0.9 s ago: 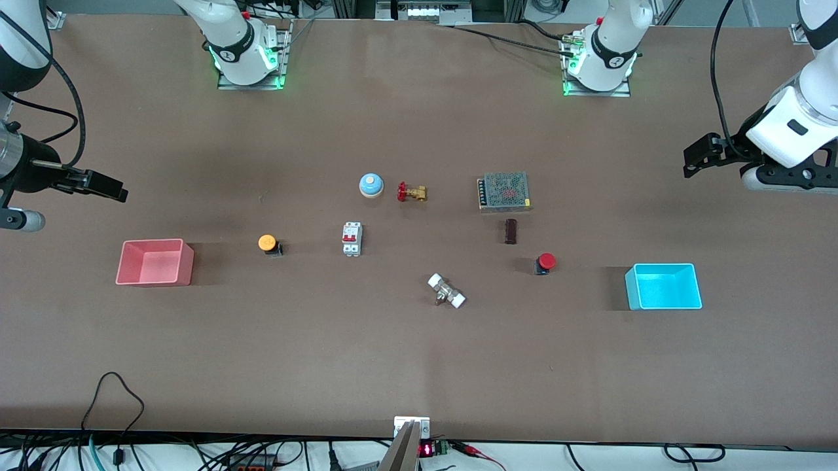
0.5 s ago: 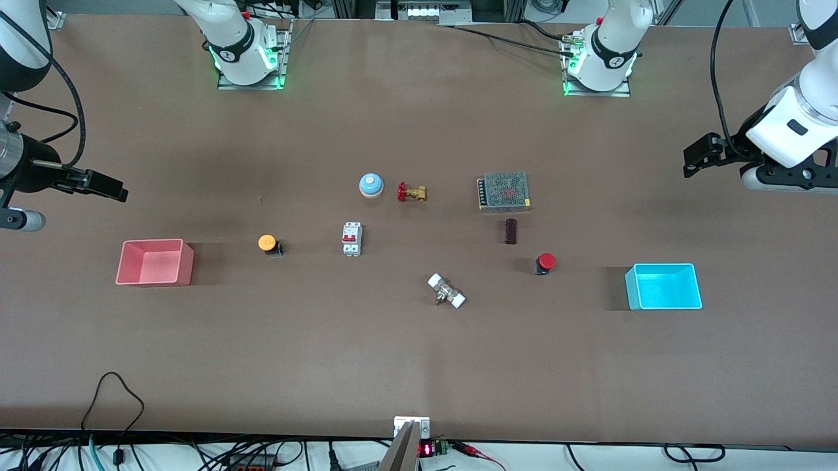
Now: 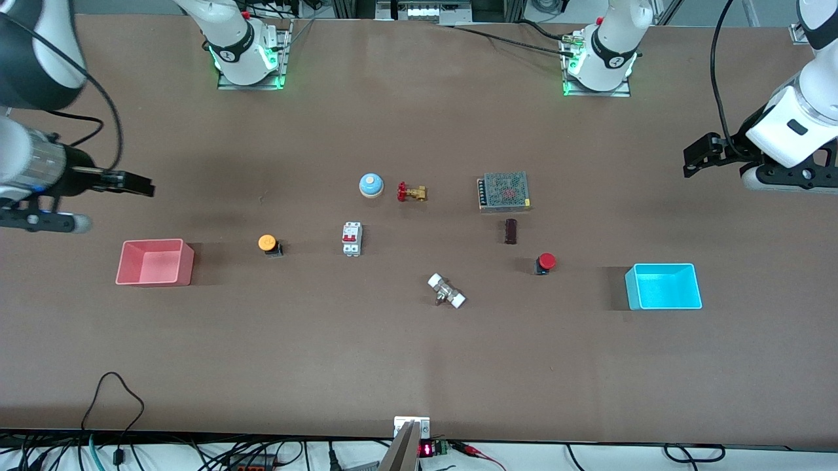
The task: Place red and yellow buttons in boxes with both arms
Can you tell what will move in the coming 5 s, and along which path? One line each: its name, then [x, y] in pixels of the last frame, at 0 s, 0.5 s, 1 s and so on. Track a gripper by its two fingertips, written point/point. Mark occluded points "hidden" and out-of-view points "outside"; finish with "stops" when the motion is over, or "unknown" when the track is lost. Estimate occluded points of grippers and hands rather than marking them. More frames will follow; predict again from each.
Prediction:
yellow push button: [270, 245] [270, 245] [270, 245] [270, 245] [270, 245] [270, 245] [270, 245] [270, 245] [245, 244] [164, 241] [136, 251]
robot's left gripper: [687, 173]/[738, 176] [687, 173]/[738, 175] [687, 172]/[738, 175] [673, 178]/[723, 182] [600, 222]/[645, 225] [555, 263]/[595, 264] [535, 273]/[571, 272] [528, 266]/[561, 265] [525, 267]/[553, 267] [534, 271]/[547, 270] [599, 280]/[615, 279]
robot's right gripper: [106, 188]/[151, 192] [153, 207]/[195, 209] [202, 228]/[241, 226] [224, 237]/[261, 234] [240, 240]/[274, 236] [251, 246]/[285, 241] [255, 249]/[287, 244] [265, 248]/[280, 246] [254, 251]/[269, 250] [144, 247]/[163, 246] [132, 257]/[149, 256]

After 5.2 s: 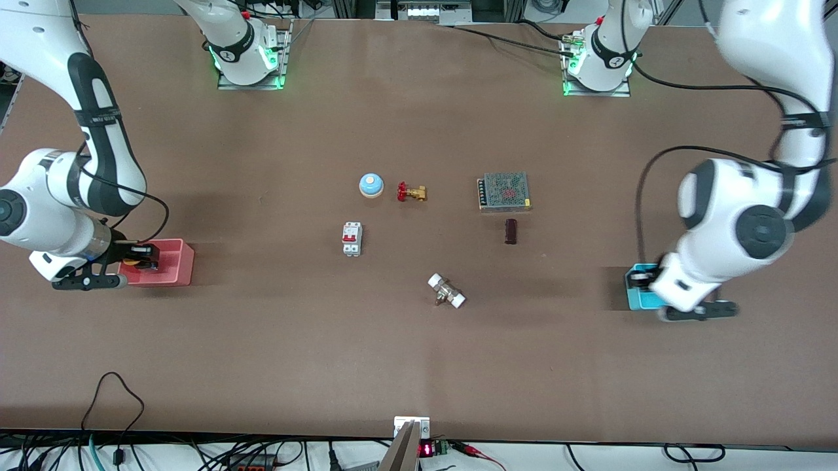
yellow push button: [140, 258] [152, 260] stops
robot's left gripper: [636, 285]/[652, 283] [661, 291]/[676, 290] [654, 290]/[669, 289] [652, 291]/[666, 290] [645, 289]/[665, 288] [653, 285]/[687, 283] [669, 255]/[715, 255] [673, 188]/[724, 189] [694, 193]/[746, 191] [688, 190]/[740, 189] unknown
robot's right gripper: [139, 262]/[155, 261] [150, 264]/[166, 263] [151, 264]/[168, 263] [137, 265]/[173, 263] [107, 253]/[147, 251] [72, 209]/[122, 204] [81, 182]/[133, 180] stops

